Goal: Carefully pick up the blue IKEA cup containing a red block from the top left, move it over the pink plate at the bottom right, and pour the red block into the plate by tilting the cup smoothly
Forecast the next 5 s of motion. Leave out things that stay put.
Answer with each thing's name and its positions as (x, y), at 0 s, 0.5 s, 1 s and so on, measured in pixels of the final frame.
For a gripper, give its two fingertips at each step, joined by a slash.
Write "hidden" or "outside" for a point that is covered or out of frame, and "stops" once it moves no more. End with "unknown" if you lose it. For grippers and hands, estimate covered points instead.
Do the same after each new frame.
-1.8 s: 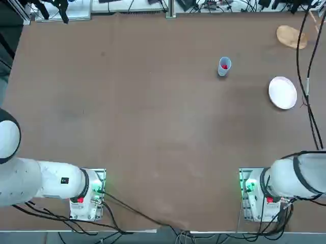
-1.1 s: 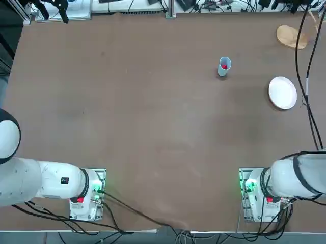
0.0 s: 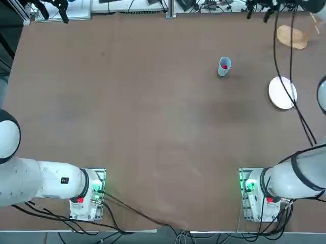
right gripper: (248, 19)/(265, 22) (235, 22)/(249, 29) (226, 25)/(239, 34) (220, 37)/(231, 45) (216, 46)/(228, 54) (216, 50)/(228, 55) (216, 51)/(228, 55) (215, 53)/(227, 57) (213, 56)/(226, 59) (212, 58)/(224, 61) (212, 61)/(225, 64)

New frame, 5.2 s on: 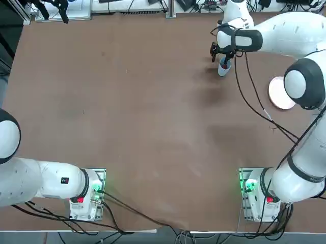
blue cup: (224, 67) (224, 67) (224, 67) (225, 66) (233, 64) (249, 59) (264, 62) (278, 69) (286, 74) (291, 77) (281, 75)
red block: (224, 69) (224, 69) (224, 69) (225, 67) (233, 64) (244, 58) hidden hidden hidden hidden hidden
right gripper: (213, 62)/(225, 65) (215, 64)/(225, 66) (217, 65)/(223, 66) (219, 65)/(222, 65) (226, 61)/(229, 62) (241, 56)/(244, 57) (256, 60)/(258, 60) (271, 67)/(273, 68) (279, 72)/(281, 73) (283, 76)/(285, 77) (277, 74)/(278, 76)

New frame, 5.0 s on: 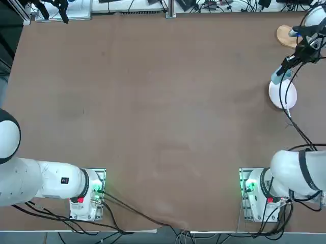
blue cup: (281, 75) (283, 77) (283, 78) (283, 78) (281, 79) (281, 79) (284, 78) (286, 78) (286, 80) (286, 82) (288, 82)
right gripper: (277, 74)/(278, 76) (281, 76)/(282, 78) (283, 77)/(284, 79) (285, 77)/(286, 79) (284, 79)/(285, 81) (285, 79)/(286, 81) (289, 79)/(289, 81) (291, 79)/(291, 81) (292, 82)/(292, 84) (292, 84)/(292, 86) (294, 84)/(294, 86)

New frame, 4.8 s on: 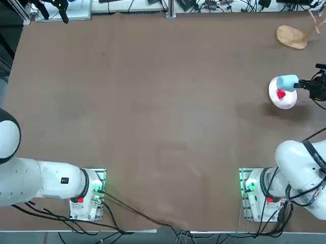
blue cup: (288, 83) (288, 82) (282, 75) (275, 66) (268, 61) (260, 60) (250, 62) (240, 64) (233, 68) (229, 71) (229, 70)
right gripper: (294, 85)/(294, 87) (294, 84)/(294, 86) (287, 74)/(287, 76) (278, 62)/(278, 64) (268, 55)/(269, 57) (258, 53)/(260, 55) (246, 54)/(248, 56) (235, 57)/(238, 57) (228, 62)/(231, 63) (224, 65)/(227, 66) (224, 63)/(228, 65)

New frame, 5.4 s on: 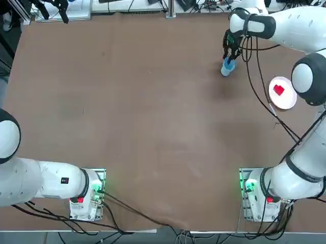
right gripper: (224, 58)/(228, 64) (224, 58)/(229, 64) (224, 49)/(232, 58) (226, 37)/(236, 48) (232, 31)/(244, 38) (246, 29)/(260, 33) (261, 23)/(277, 26) (271, 16)/(289, 19) (277, 11)/(296, 15) (281, 8)/(299, 13) (280, 8)/(299, 13)

